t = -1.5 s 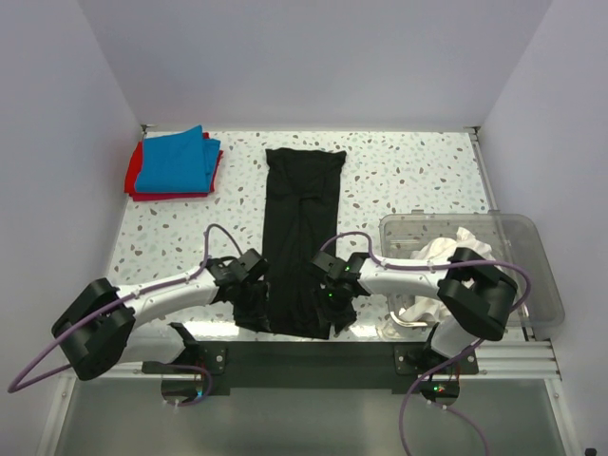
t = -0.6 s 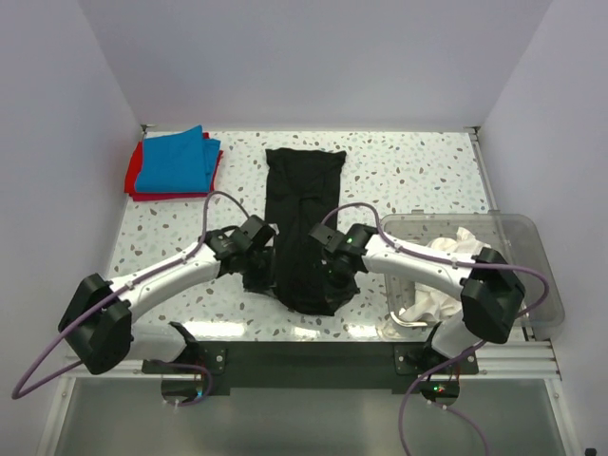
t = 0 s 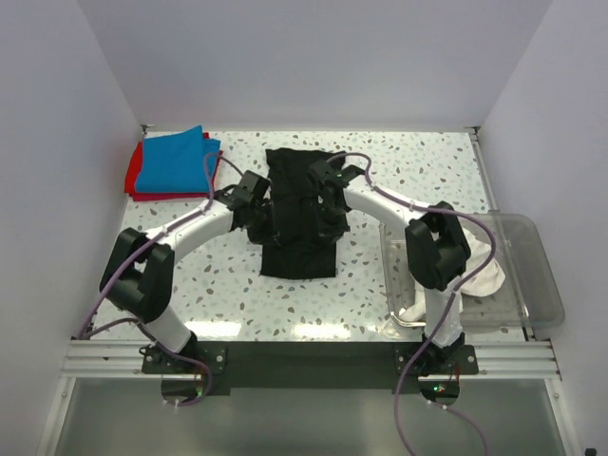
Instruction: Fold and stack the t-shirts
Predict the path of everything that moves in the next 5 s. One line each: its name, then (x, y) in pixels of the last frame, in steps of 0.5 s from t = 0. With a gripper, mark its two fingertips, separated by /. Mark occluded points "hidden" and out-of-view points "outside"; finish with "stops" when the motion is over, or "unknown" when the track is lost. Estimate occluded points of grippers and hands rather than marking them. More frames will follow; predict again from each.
black t-shirt: (301, 213) (301, 209) (302, 206) (302, 202) (302, 202) (302, 202) (303, 204) (302, 206) (302, 208) (303, 219) (305, 225)
robot's left gripper: (279, 243)/(279, 243) (279, 206)/(279, 206) (255, 189)/(281, 182) (253, 236)/(278, 230) (255, 243)/(279, 238) (258, 248)/(280, 244) (267, 248)/(277, 246) (272, 251)/(276, 250) (270, 237)/(270, 237) (266, 250)/(266, 250) (268, 248)/(268, 248)
robot's right gripper: (327, 245)/(327, 245) (329, 209)/(329, 209) (333, 195)/(357, 195) (329, 221)/(353, 223) (322, 243)/(342, 244) (327, 253)/(342, 254) (335, 254)/(337, 254) (335, 253)/(336, 253) (341, 239)/(341, 239) (347, 249)/(347, 249) (350, 252)/(350, 252)

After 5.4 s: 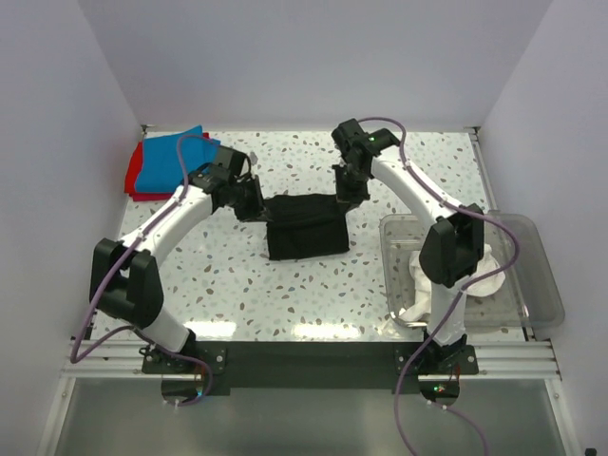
black t-shirt: (307, 226) (305, 218) (305, 215) (305, 215) (305, 215) (305, 215) (309, 214) (317, 213) (312, 212) (271, 204) (224, 159)
robot's left gripper: (272, 219)/(272, 219) (272, 193)/(275, 192) (254, 174)/(280, 164) (256, 213)/(279, 203) (255, 211)/(276, 201) (255, 221)/(276, 211) (277, 217)/(295, 209) (306, 214)/(320, 208) (308, 211)/(309, 211) (259, 195)/(260, 195) (229, 138)/(230, 138)
robot's right gripper: (342, 212)/(342, 212) (336, 190)/(338, 190) (336, 174)/(364, 179) (338, 196)/(348, 198) (334, 213)/(334, 213) (337, 221)/(337, 221) (337, 222)/(337, 222) (337, 224)/(337, 224) (336, 225)/(338, 225) (335, 232)/(354, 234) (337, 236)/(356, 239)

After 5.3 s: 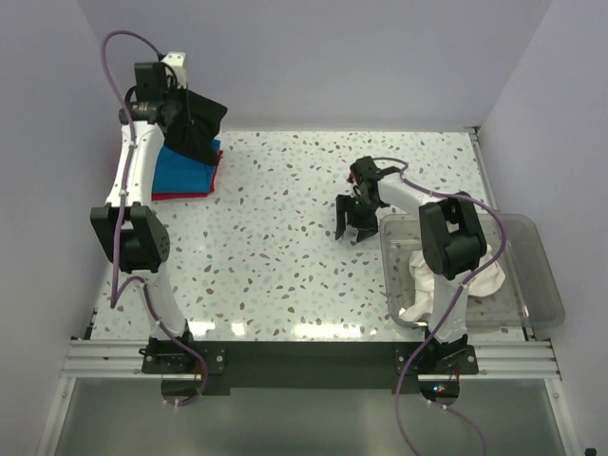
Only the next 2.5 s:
black t-shirt: (192, 125) (177, 152) (168, 159) stops
robot's left gripper: (188, 115)/(189, 115) (169, 140)/(170, 140) (124, 144)/(157, 139) (151, 148)/(186, 145) (245, 190)/(278, 194) (244, 189)/(276, 190)
robot's right gripper: (337, 238)/(356, 240) (338, 239)/(357, 241) (337, 229)/(358, 232) (333, 212)/(357, 214) (332, 206)/(356, 208) (329, 205)/(353, 206)

